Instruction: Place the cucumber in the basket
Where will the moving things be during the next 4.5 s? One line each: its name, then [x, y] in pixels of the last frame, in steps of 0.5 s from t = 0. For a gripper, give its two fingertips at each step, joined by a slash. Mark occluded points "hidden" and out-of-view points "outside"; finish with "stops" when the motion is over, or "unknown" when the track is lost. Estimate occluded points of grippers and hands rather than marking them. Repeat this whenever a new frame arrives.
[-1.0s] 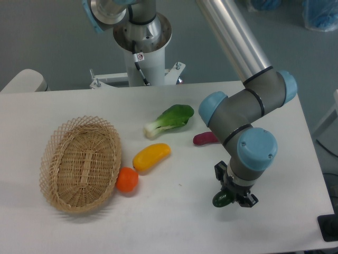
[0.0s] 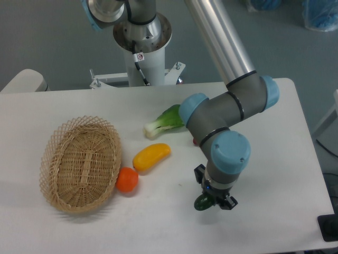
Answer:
dark green cucumber: [215, 190] [190, 188] [148, 161] [119, 156] [89, 151] [84, 157] stops
gripper: [215, 199]/[212, 195] [186, 200]/[182, 196] [143, 171]/[140, 168] [98, 153]/[96, 150] [74, 157]/[72, 153] [78, 170]/[65, 147] [106, 171]/[89, 149] [166, 180]/[149, 156] [208, 200]/[189, 175] [243, 201]/[225, 174]

